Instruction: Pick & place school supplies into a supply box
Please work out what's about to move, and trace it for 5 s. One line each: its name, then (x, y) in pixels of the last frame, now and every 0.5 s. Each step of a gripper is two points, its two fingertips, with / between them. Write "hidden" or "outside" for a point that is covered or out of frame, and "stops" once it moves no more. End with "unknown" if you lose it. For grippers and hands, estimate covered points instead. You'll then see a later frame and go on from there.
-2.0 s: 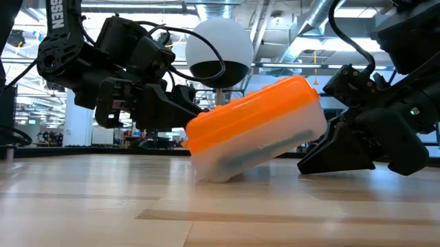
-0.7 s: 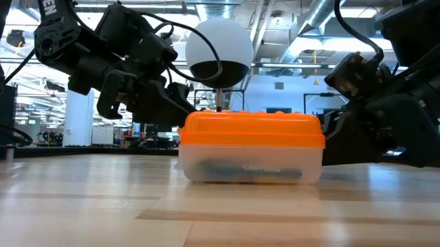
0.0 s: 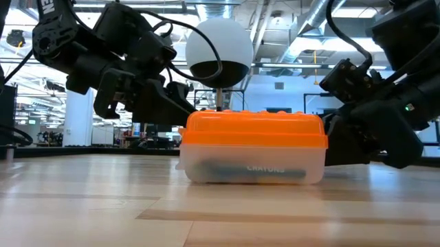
robot's left gripper: (206, 120)/(198, 122) (219, 94)/(213, 95) (218, 59)/(218, 56) (151, 66)/(148, 62) (141, 68)/(136, 66) (137, 65)/(132, 62) (125, 54)/(119, 52) (116, 54)/(110, 52) stops
robot's right gripper: (295, 164)/(294, 162) (297, 167)/(296, 165) (310, 118)/(309, 118) (336, 59)/(332, 62) (324, 59)/(319, 61) (323, 60)/(319, 62) (340, 45)/(334, 47) (349, 49)/(344, 51) (350, 56)/(344, 58) stops

